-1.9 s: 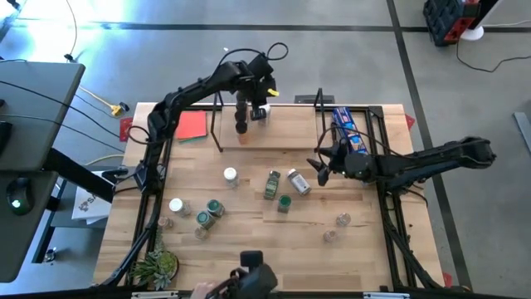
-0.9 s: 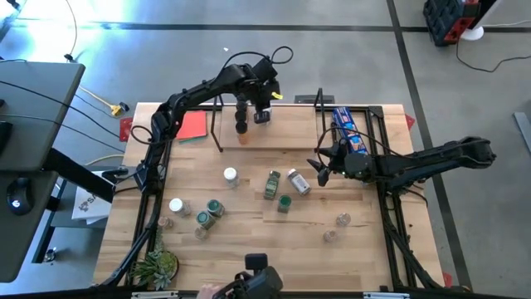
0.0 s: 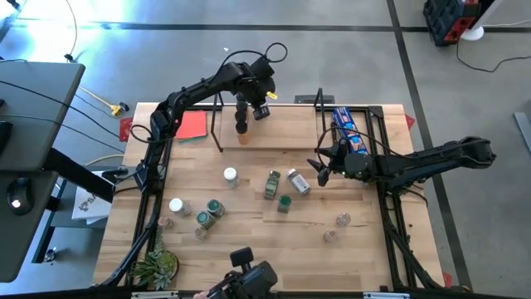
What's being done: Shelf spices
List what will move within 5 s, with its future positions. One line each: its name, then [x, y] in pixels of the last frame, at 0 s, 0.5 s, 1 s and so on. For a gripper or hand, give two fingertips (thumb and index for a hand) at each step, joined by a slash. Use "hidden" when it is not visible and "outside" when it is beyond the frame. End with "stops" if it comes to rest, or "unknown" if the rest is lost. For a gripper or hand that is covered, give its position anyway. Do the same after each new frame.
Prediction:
hand on the left: [210, 297]/[217, 289] [222, 291]/[233, 273] [223, 279]/[234, 259] [223, 274]/[235, 254] [219, 277]/[231, 259] [211, 285]/[223, 271] outside outside outside outside outside
robot's left gripper: [261, 103]/[261, 103] [262, 103]/[262, 104] [261, 95]/[259, 109] [262, 96]/[261, 111] [260, 99]/[260, 109] [257, 98]/[261, 106] [254, 93]/[259, 101] stops

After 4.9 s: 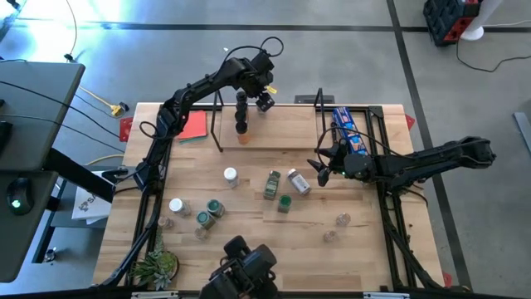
white-capped spice jar: [299, 182] [299, 182] [299, 182] [299, 182] [299, 182] hidden hidden [319, 208] [319, 208] [311, 212] [309, 213]
robot's left gripper: [257, 93]/[264, 101] [256, 92]/[264, 101] [256, 89]/[265, 98] [246, 89]/[254, 100] [242, 121]/[250, 134] [242, 149]/[250, 161] [251, 153]/[257, 168] [279, 182]/[275, 200] [303, 199]/[293, 217] [311, 208]/[298, 226] [312, 210]/[300, 228]
robot's right gripper: [307, 160]/[314, 150] [307, 160]/[314, 150] [307, 160]/[314, 150] [305, 168]/[310, 157] [293, 184]/[297, 172] [298, 186]/[304, 176] [310, 193]/[313, 184] [319, 215]/[312, 207] [322, 217]/[313, 209] [312, 221]/[303, 213] [310, 221]/[301, 213]

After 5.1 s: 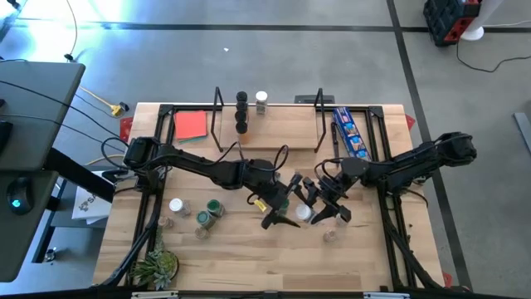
white-capped spice jar: [309, 213] [307, 211] [302, 201] [304, 193] [305, 188] [306, 190] [305, 190] [304, 190] [301, 189] [295, 181] [289, 173]
green-capped spice jar: [282, 204] [282, 204] hidden hidden [282, 204] [282, 204] [281, 206] [277, 211] stops
robot's left gripper: [312, 211]/[300, 229] [311, 212]/[304, 224] [306, 188]/[305, 200] [310, 175]/[312, 186] [306, 179]/[307, 194] [300, 178]/[298, 192] [304, 186]/[300, 200] [294, 184]/[290, 198] [307, 184]/[306, 199] [310, 183]/[310, 197] [303, 175]/[303, 187]
robot's right gripper: [310, 221]/[301, 213] [309, 220]/[301, 212] [307, 205]/[303, 191] [318, 175]/[324, 163] [317, 177]/[323, 165] [312, 199]/[318, 186] [309, 196]/[316, 183] [313, 190]/[321, 177] stops

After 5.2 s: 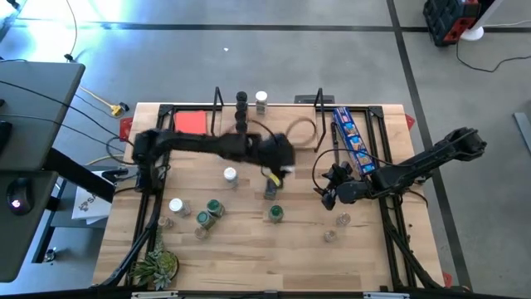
white-capped spice jar: [286, 169] [269, 125] [265, 123] [263, 122] [261, 120] [259, 119] [259, 118] [260, 117] [260, 117] [260, 116] [261, 113]
hand on the left: outside outside [229, 297]/[236, 282] [226, 297]/[233, 282] [223, 297]/[228, 282] [220, 297]/[224, 283] [218, 297]/[219, 284] [217, 297]/[215, 285] outside outside outside
robot's left gripper: [291, 158]/[291, 169] [272, 118]/[272, 128] [268, 115]/[268, 125] [264, 111]/[264, 122] [264, 107]/[264, 119] [256, 105]/[256, 116] [261, 106]/[261, 112] [251, 99]/[252, 105] [233, 92]/[236, 98] [227, 98]/[230, 105] [226, 99]/[229, 105]
robot's right gripper: [314, 188]/[321, 176] [314, 188]/[321, 176] [314, 188]/[321, 176] [314, 188]/[321, 175] [314, 188]/[321, 175] [313, 188]/[321, 175] [310, 184]/[318, 172] [291, 162]/[299, 148] [262, 146]/[264, 139] [258, 125]/[258, 124] [261, 121]/[261, 120]

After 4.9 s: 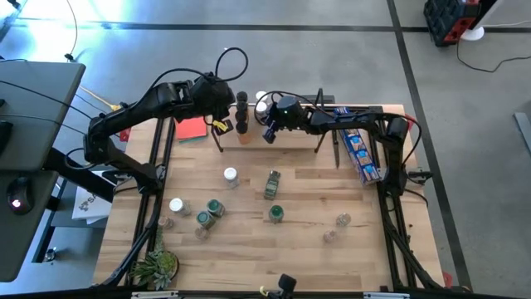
robot's left gripper: [226, 99]/[229, 105] [226, 99]/[229, 105] [226, 99]/[229, 105] [228, 100]/[231, 106] [242, 81]/[246, 86] [245, 83]/[247, 86] [253, 86]/[253, 86] [255, 86]/[255, 87] [255, 91]/[255, 91] [258, 93]/[258, 93] [258, 95]/[258, 95]
robot's right gripper: [261, 120]/[261, 120] [263, 118]/[264, 118] [265, 118]/[265, 117] [273, 111]/[273, 111] [274, 107]/[275, 106] [274, 99]/[275, 99] [272, 102]/[273, 102] [269, 101]/[269, 100] stops

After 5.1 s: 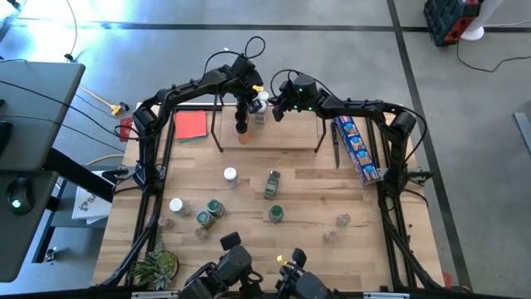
robot's left gripper: [258, 96]/[258, 96] [254, 86]/[254, 86] [253, 102]/[253, 102] [253, 104]/[253, 104] [256, 106]/[256, 106] [257, 104]/[257, 104] [257, 105]/[257, 105] [253, 101]/[253, 101] [246, 104]/[246, 104] [237, 154]/[237, 154] [220, 173]/[222, 176]
robot's right gripper: [268, 100]/[268, 100] [272, 102]/[272, 101] [269, 114]/[270, 113] [271, 112]/[271, 111] [271, 112]/[271, 111] [269, 109]/[269, 109] [270, 107]/[271, 106] [273, 104]/[273, 103] [290, 119]/[290, 119] [298, 183]/[298, 182] [279, 187]/[279, 186]

